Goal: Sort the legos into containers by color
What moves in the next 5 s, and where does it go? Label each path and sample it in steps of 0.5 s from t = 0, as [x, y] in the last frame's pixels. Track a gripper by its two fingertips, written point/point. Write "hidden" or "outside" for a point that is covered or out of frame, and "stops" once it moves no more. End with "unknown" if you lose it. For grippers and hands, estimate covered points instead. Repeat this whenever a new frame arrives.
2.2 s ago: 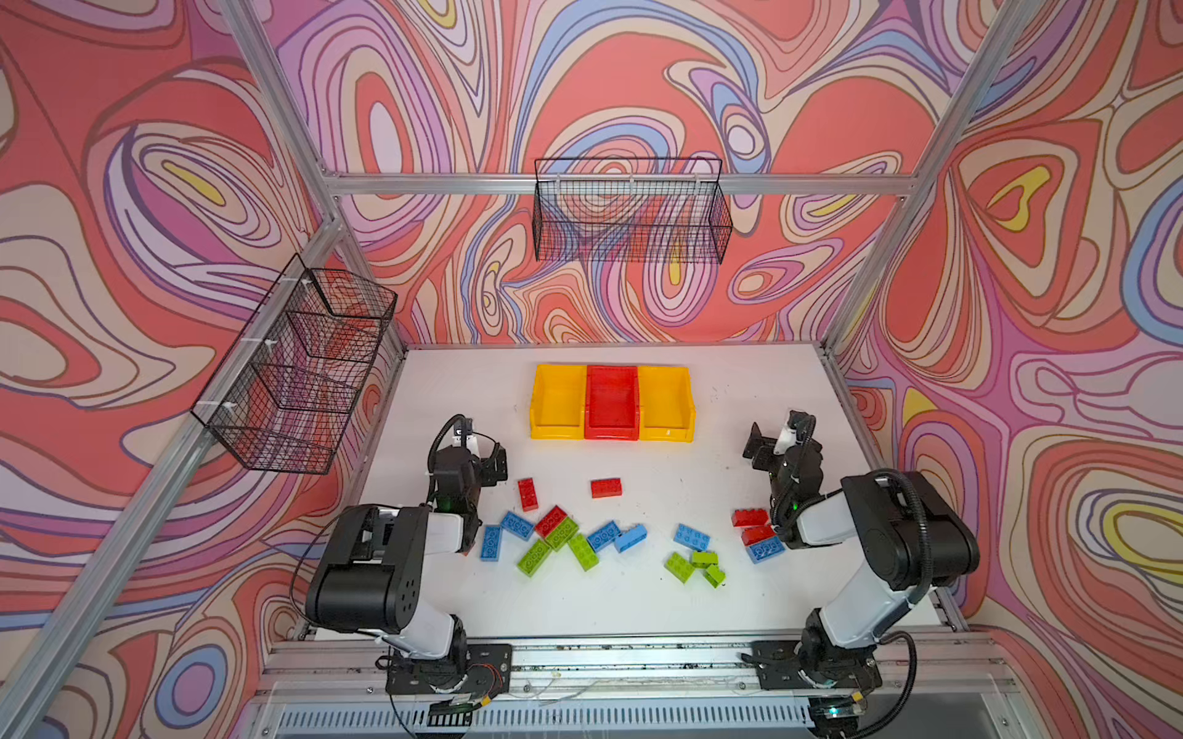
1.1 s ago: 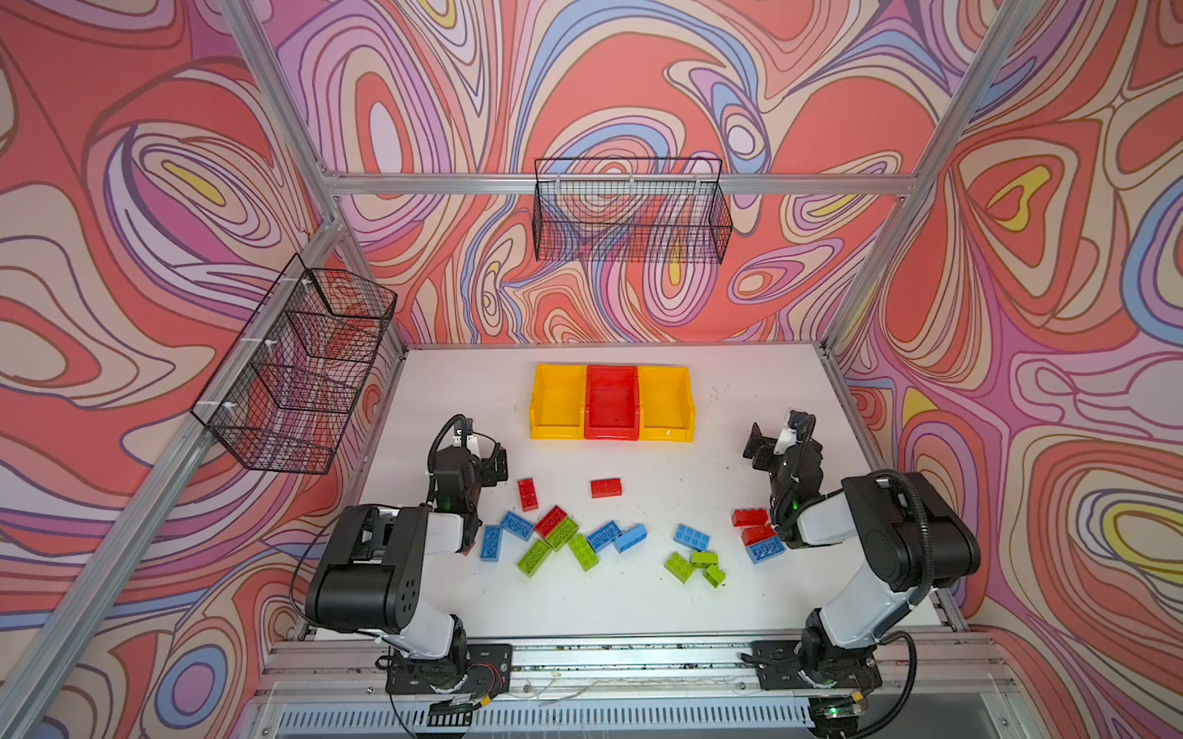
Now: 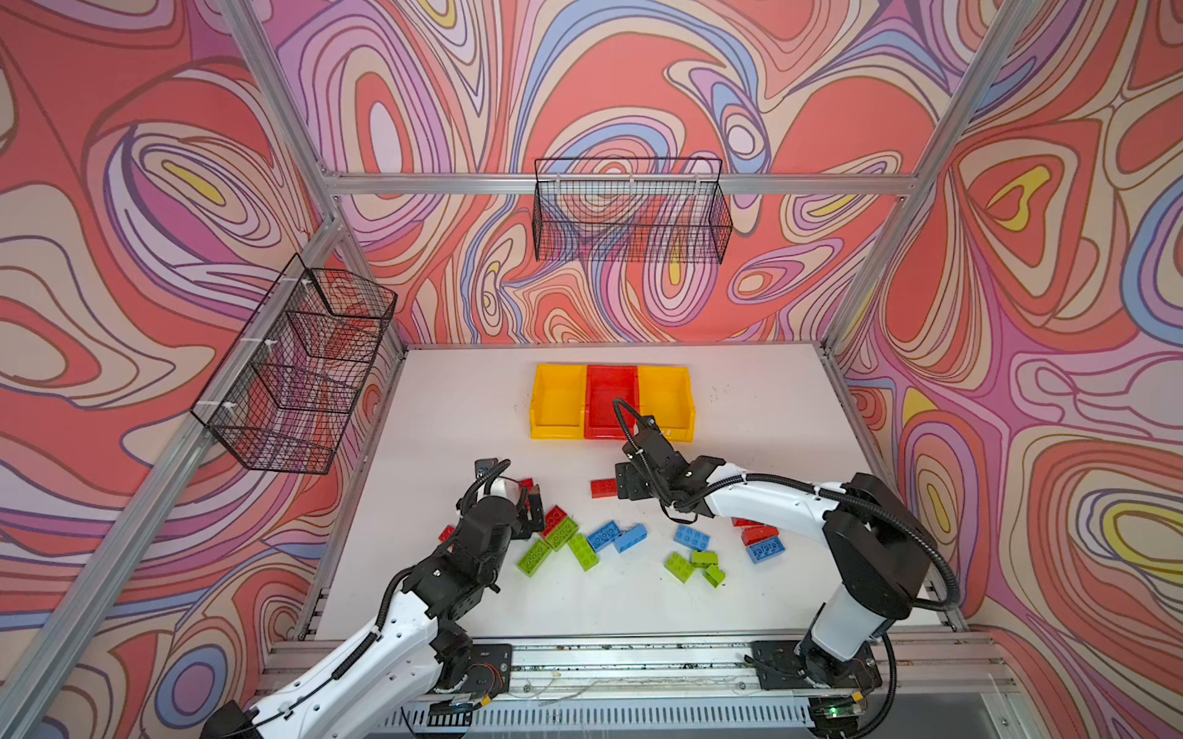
red lego brick: [606, 488] hidden hidden hidden hidden hidden [665, 410] stops
left gripper: [508, 495]/[536, 497] [500, 501]/[528, 505] [503, 501]/[529, 505] [513, 495]/[539, 498] [524, 487]/[551, 489] [528, 483]/[558, 487] [528, 484]/[559, 488] [519, 493]/[548, 494] [535, 480]/[555, 480] [590, 428]/[609, 430] [647, 405]/[667, 406]
right gripper: [619, 467]/[621, 497] [596, 472]/[598, 499] [596, 477]/[598, 498] [622, 439]/[623, 458] [649, 392]/[650, 410] [656, 390]/[657, 413] [665, 394]/[665, 421] [674, 417]/[672, 445] [681, 424]/[680, 452] [700, 437]/[698, 467] [714, 451]/[711, 481]

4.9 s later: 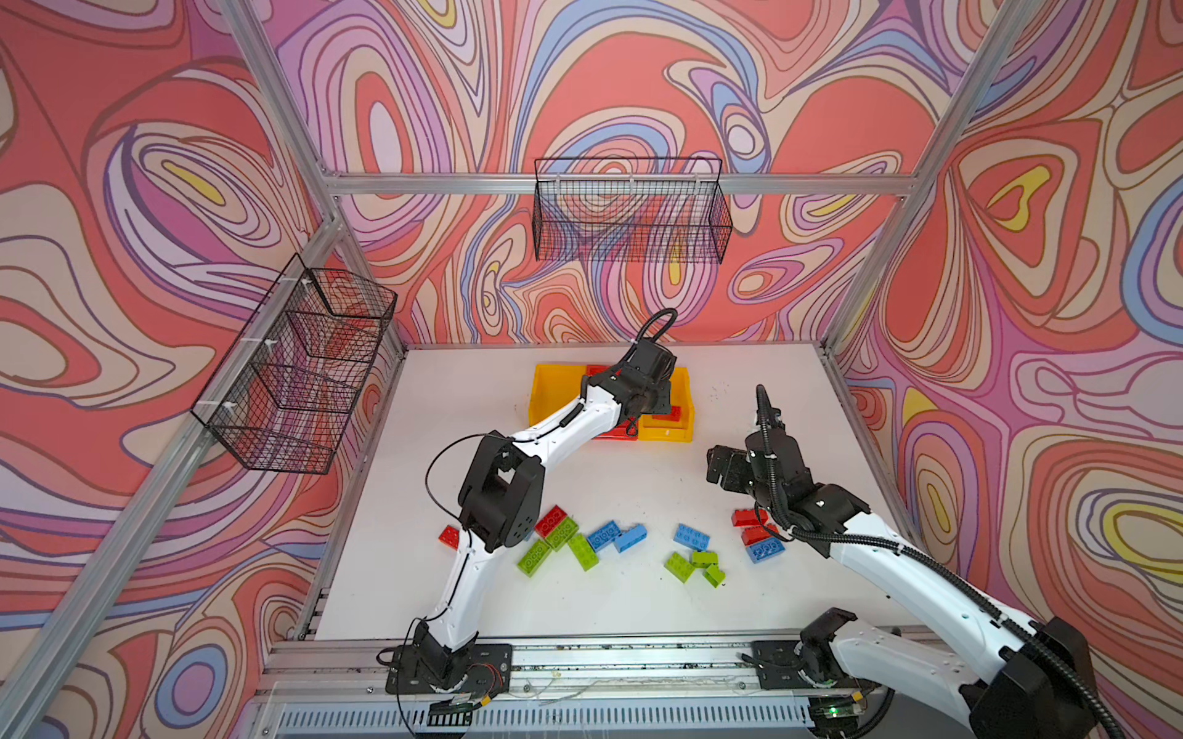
red lego brick: [749, 517] [749, 517] [749, 517] [749, 517] hidden hidden hidden hidden hidden hidden [656, 390]
left gripper: [645, 405]/[664, 406] [654, 405]/[670, 415] [638, 430]/[638, 458] [587, 479]/[588, 511] [575, 488]/[577, 519] [571, 490]/[571, 521] [567, 491]/[567, 523] [565, 492]/[565, 525] [562, 493]/[563, 526] [563, 494]/[563, 527] [570, 504]/[568, 538]
right gripper: [712, 451]/[710, 480] [716, 456]/[712, 485] [712, 465]/[708, 494] [718, 476]/[712, 503] [719, 490]/[713, 516] [720, 497]/[716, 522] [720, 502]/[718, 521] [699, 466]/[698, 485] [654, 385]/[654, 405] [660, 387]/[660, 413] [718, 460]/[714, 487]

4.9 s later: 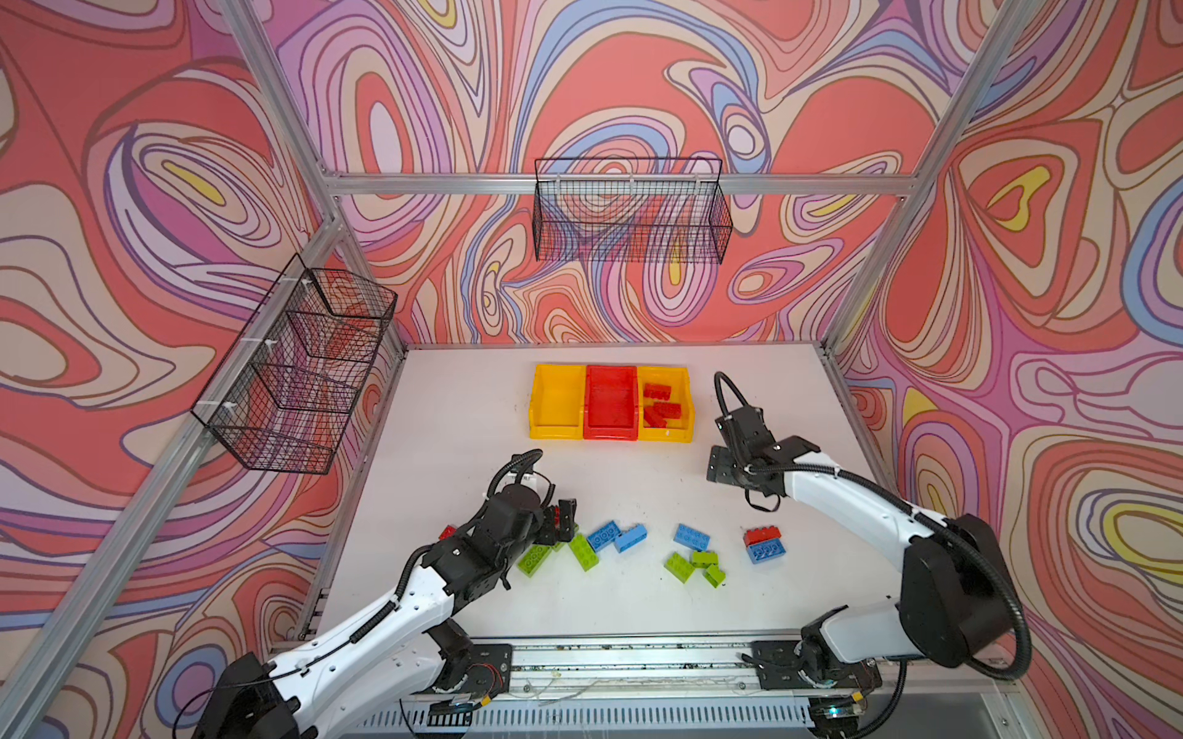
red lego brick: [762, 534] [762, 534] [754, 534] [746, 534] [738, 528] hidden hidden hidden [660, 405] stops
left gripper: [569, 503]/[567, 536] [575, 510]/[569, 545] [575, 510]/[569, 545] [572, 510]/[568, 545] [568, 511]/[565, 545] [558, 506]/[558, 539] [532, 488]/[538, 521] [512, 495]/[523, 527] [466, 512]/[492, 530] [454, 529]/[481, 541] [451, 538]/[475, 535]
right gripper: [713, 451]/[710, 479] [737, 495]/[732, 519] [735, 503]/[731, 527] [733, 510]/[730, 532] [724, 508]/[725, 527] [691, 436]/[691, 454] [649, 392]/[649, 410] [645, 388]/[645, 414] [653, 412]/[653, 440] [644, 428]/[646, 454] [647, 431]/[649, 458]

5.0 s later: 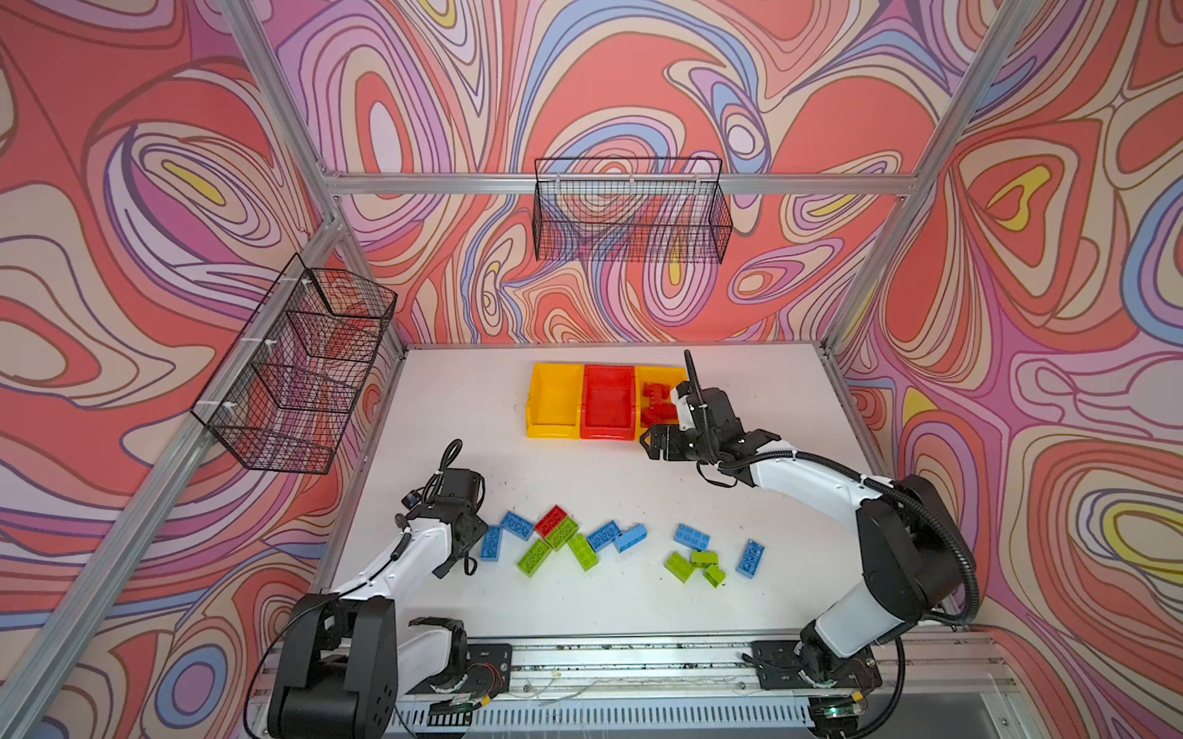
red lego brick: hidden [462, 536] [516, 479] hidden hidden hidden [665, 399] stops
left gripper: [451, 538]/[475, 536] [453, 538]/[471, 528] [508, 480]/[527, 471] [607, 421]/[614, 432] [661, 389]/[662, 409] [677, 377]/[675, 403] [647, 394]/[647, 423] [545, 484]/[551, 517] [470, 538]/[492, 530] stops
right gripper: [647, 430]/[649, 458] [653, 434]/[656, 462] [665, 443]/[669, 473] [682, 441]/[685, 470] [694, 442]/[698, 471] [702, 443]/[704, 475] [697, 449]/[699, 480] [617, 482]/[625, 514] [556, 497]/[564, 526] [539, 508]/[552, 534] [536, 519]/[549, 540]

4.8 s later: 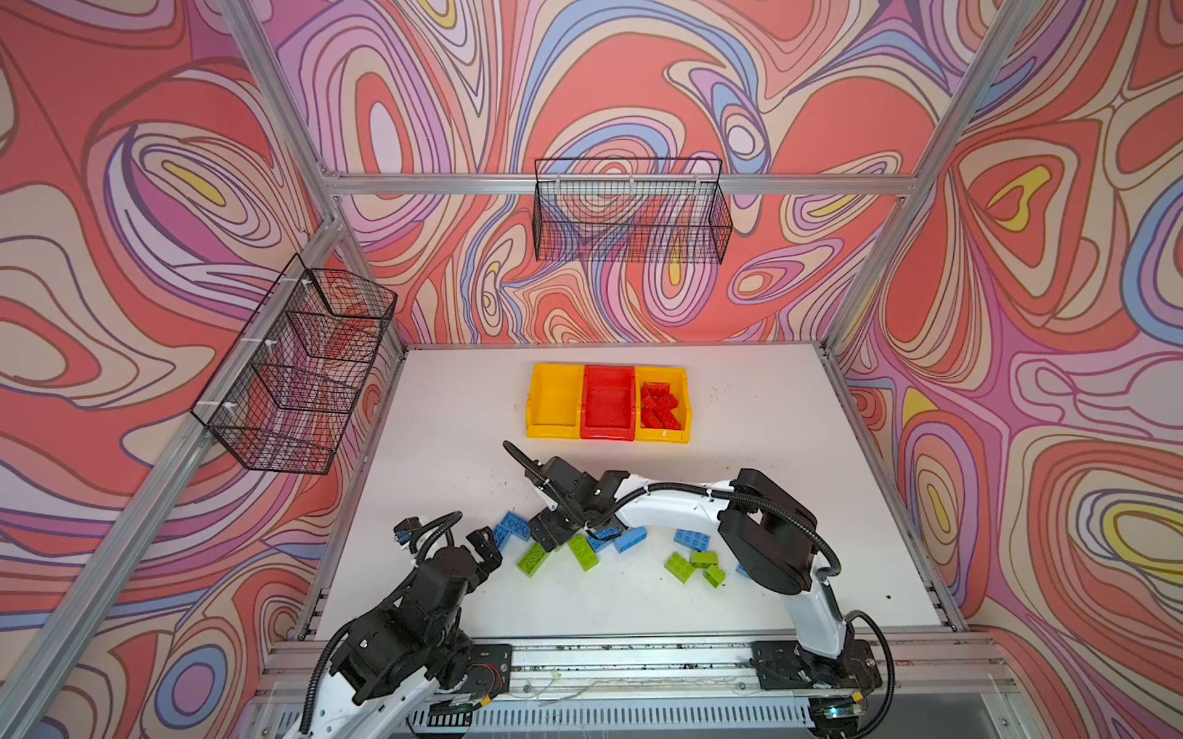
left gripper: [470, 538]/[492, 530] [475, 535]/[499, 534] [488, 521]/[512, 529] [537, 487]/[550, 514] [572, 470]/[579, 503] [580, 467]/[586, 501] [571, 480]/[576, 513] [553, 495]/[560, 527] [538, 509]/[554, 536] [523, 515]/[542, 538] [525, 512]/[532, 530]
right gripper: [534, 521]/[547, 543] [540, 515]/[551, 535] [553, 501]/[563, 519] [622, 442]/[626, 461] [652, 406]/[654, 424] [647, 378]/[649, 402] [646, 387]/[648, 415] [645, 423]/[647, 453] [645, 437]/[647, 466] stops

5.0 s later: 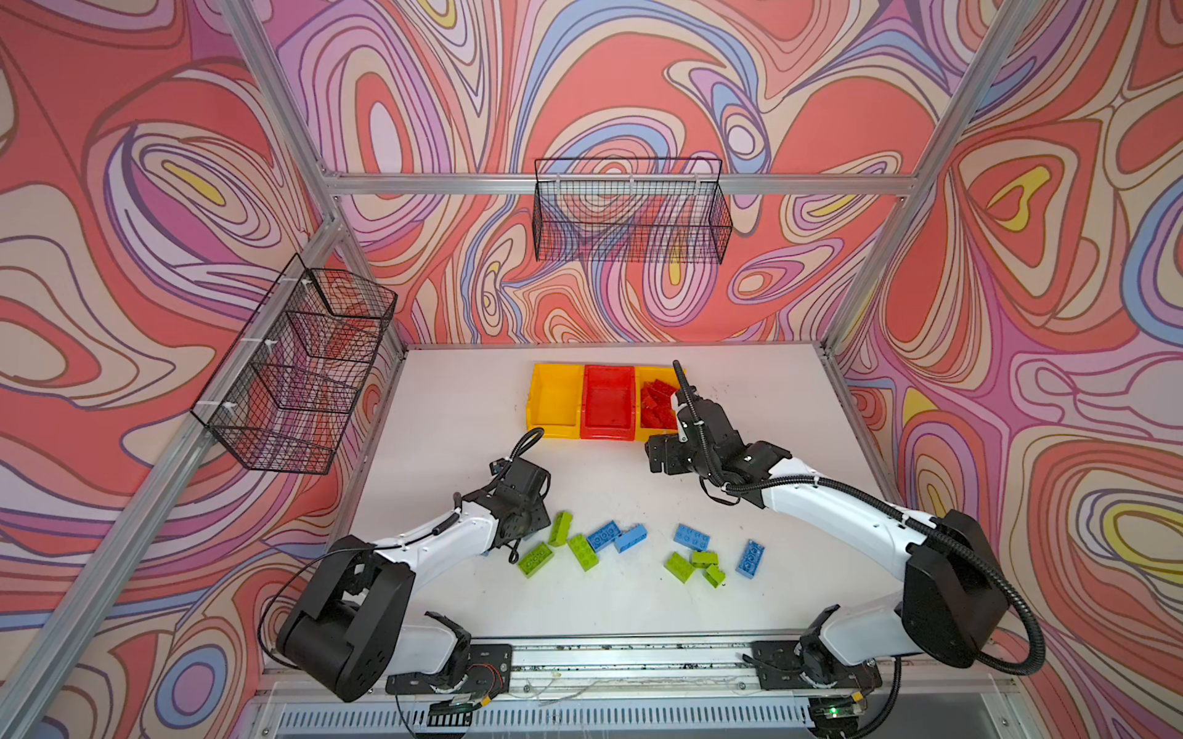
left gripper: [525, 512]/[532, 530] [529, 504]/[536, 521] [559, 464]/[574, 474] [590, 423]/[611, 427] [593, 419]/[617, 420] [556, 464]/[579, 468] [529, 493]/[552, 499] [501, 523]/[525, 530] [512, 509]/[534, 515] [547, 466]/[567, 469] [599, 405]/[619, 406]
right gripper: [651, 440]/[653, 469] [653, 447]/[656, 479] [664, 452]/[668, 483] [675, 457]/[679, 488] [680, 459]/[683, 490] [673, 456]/[675, 488] [663, 456]/[667, 488] [653, 456]/[660, 488] [656, 460]/[664, 491] [664, 462]/[671, 495] [675, 462]/[680, 495]

